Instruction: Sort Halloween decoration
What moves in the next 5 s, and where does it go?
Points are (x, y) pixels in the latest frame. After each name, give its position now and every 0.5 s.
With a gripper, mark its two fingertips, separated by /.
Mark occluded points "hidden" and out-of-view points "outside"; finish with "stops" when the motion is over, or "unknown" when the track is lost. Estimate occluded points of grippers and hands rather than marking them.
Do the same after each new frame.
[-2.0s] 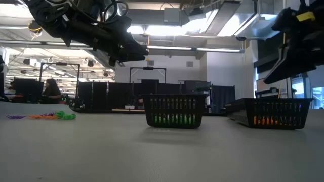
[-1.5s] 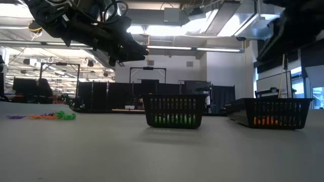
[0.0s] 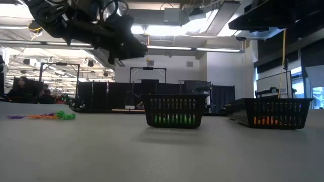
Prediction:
green toy decoration: (61, 115) (61, 115) (61, 115) (61, 115) (61, 115) (61, 114) (79, 103) (135, 59) (163, 59) (171, 107) (172, 119)
robot's left gripper: (145, 54)/(148, 49) (131, 38)/(134, 37) (87, 75)/(91, 75) (60, 107)/(64, 107) (63, 110)/(67, 110) (58, 118)/(63, 119) (79, 106)/(79, 106) (142, 54)/(142, 53) (173, 53)/(174, 51) (160, 64)/(165, 56) (82, 98)/(89, 99)
robot's right gripper: (233, 25)/(229, 27) (239, 14)/(233, 18) (245, 18)/(240, 23) (242, 26)/(238, 30) (241, 27)/(237, 31) (241, 29)/(237, 33) (241, 29)/(237, 33) (241, 29)/(237, 33) (239, 31)/(236, 34) (239, 33)/(236, 36) (240, 37)/(237, 40)

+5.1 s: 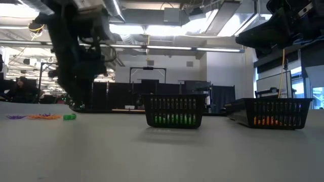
green toy decoration: (69, 117) (67, 117) (88, 105) (136, 69) (165, 56) (171, 91) (176, 119) stops
orange toy spider: (37, 117) (37, 117) (37, 117) (37, 117) (37, 117) (37, 117) (37, 117) (35, 117) (72, 91) (118, 59) (164, 26)
orange toy spider: (52, 117) (52, 117) (52, 117) (52, 117) (52, 117) (52, 117) (52, 117) (52, 117) (55, 117) (58, 117) (62, 117)
robot's left gripper: (80, 104)/(87, 106) (66, 118)/(75, 119) (78, 115)/(79, 115) (157, 46)/(157, 45) (173, 52)/(175, 47) (134, 67)/(138, 60) (52, 99)/(58, 100) (30, 117)/(38, 119) (39, 116)/(40, 116) (98, 78)/(98, 78) (164, 30)/(164, 30)
robot's right gripper: (239, 37)/(236, 41) (239, 37)/(236, 41) (238, 37)/(236, 41) (238, 38)/(236, 41) (238, 38)/(235, 42) (238, 38)/(236, 42) (238, 39)/(235, 42) (238, 39)/(235, 42) (238, 39)/(235, 42) (238, 38)/(236, 42) (229, 28)/(226, 33)

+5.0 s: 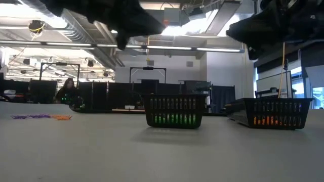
green toy decoration: (172, 119) (172, 119) (172, 119) (172, 119) (172, 119) (173, 118) (178, 113) (179, 116) (181, 119) stops
green toy decoration: (176, 119) (176, 119) (176, 119) (176, 119) (176, 119) (177, 118) (183, 115) (184, 117) (185, 119) stops
orange toy spider: (164, 26) (191, 24) (200, 26) (201, 78) (201, 140) (203, 138) (212, 127) (212, 116) (213, 106) (224, 91) (247, 108)
black plastic basket: (174, 111) (174, 111) (174, 111) (174, 111) (174, 111) (176, 110) (183, 106) (183, 108) (183, 111) stops
robot's left gripper: (164, 30)/(164, 30) (192, 31)/(192, 31) (199, 28)/(199, 27) (196, 36)/(196, 36) (179, 49)/(179, 49) (140, 44)/(140, 44) (125, 61)/(125, 61) stops
robot's right gripper: (229, 28)/(226, 33) (198, 38)/(196, 41) (199, 29)/(196, 34) (210, 30)/(203, 36) (222, 37)/(205, 46) (212, 116)/(191, 116) (212, 140)/(195, 135) (210, 142)/(194, 137) (197, 122)/(195, 121) (223, 50)/(222, 51) (242, 61)/(242, 61)

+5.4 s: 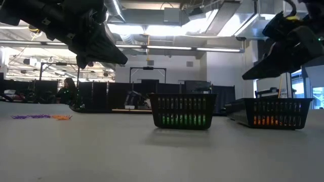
purple toy spider: (20, 117) (20, 117) (20, 117) (20, 117) (20, 117) (35, 108) (70, 85) (116, 54) hidden (213, 10) (211, 21)
robot's left gripper: (127, 61)/(127, 60) (95, 80)/(95, 80) (61, 95)/(65, 96) (34, 101)/(41, 103) (13, 117)/(20, 121) (13, 119)/(16, 121) (52, 102)/(52, 102) (135, 39)/(135, 39) outside outside (207, 7)/(207, 7)
robot's right gripper: (245, 76)/(243, 78) (244, 76)/(241, 79) (244, 74)/(241, 78) (244, 74)/(241, 78) (244, 74)/(241, 78) (244, 74)/(241, 78) (242, 70)/(239, 75) (239, 59)/(236, 66) (235, 19)/(225, 33) (214, 17)/(202, 32) (209, 14)/(197, 28)

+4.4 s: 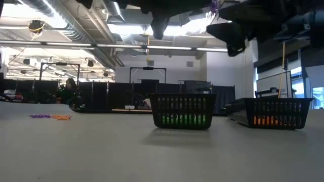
purple toy spider: (214, 8) (212, 19) (210, 29) (208, 39) hidden hidden hidden hidden hidden hidden hidden
robot's left gripper: outside (208, 7)/(208, 7) (205, 14)/(205, 14) (203, 21)/(205, 13) (172, 42)/(175, 37) (142, 60)/(145, 57) (129, 72)/(132, 70) (69, 105)/(73, 105) (44, 106)/(50, 108) (38, 110)/(44, 112) (33, 115)/(38, 117)
robot's right gripper: (219, 16)/(207, 30) (209, 11)/(196, 26) (204, 24)/(203, 25) (200, 48)/(200, 48) (226, 68)/(227, 68) (244, 91)/(244, 91) (236, 91)/(240, 91) (223, 77)/(224, 80) stops

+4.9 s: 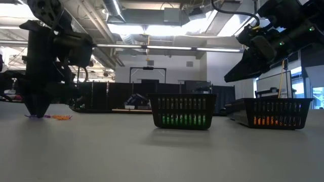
purple toy spider: (34, 116) (34, 116) (85, 81) (135, 47) (183, 25) (200, 26) (210, 25) (209, 25) (208, 26) hidden hidden
robot's left gripper: (33, 115)/(38, 117) (36, 116)/(36, 116) (71, 94)/(71, 94) (142, 42)/(142, 42) (181, 21)/(181, 21) (204, 24)/(204, 24) (207, 18)/(207, 18) (206, 19)/(206, 19) (205, 23)/(205, 23) (199, 37)/(200, 31) (181, 51)/(183, 46)
robot's right gripper: (225, 79)/(225, 81) (225, 79)/(225, 81) (225, 78)/(225, 81) (221, 65)/(220, 69) (222, 45)/(218, 52) (221, 44)/(216, 52) (215, 25)/(203, 40) (206, 20)/(196, 32) (202, 31)/(201, 32) (196, 51)/(196, 51) (221, 86)/(221, 86)

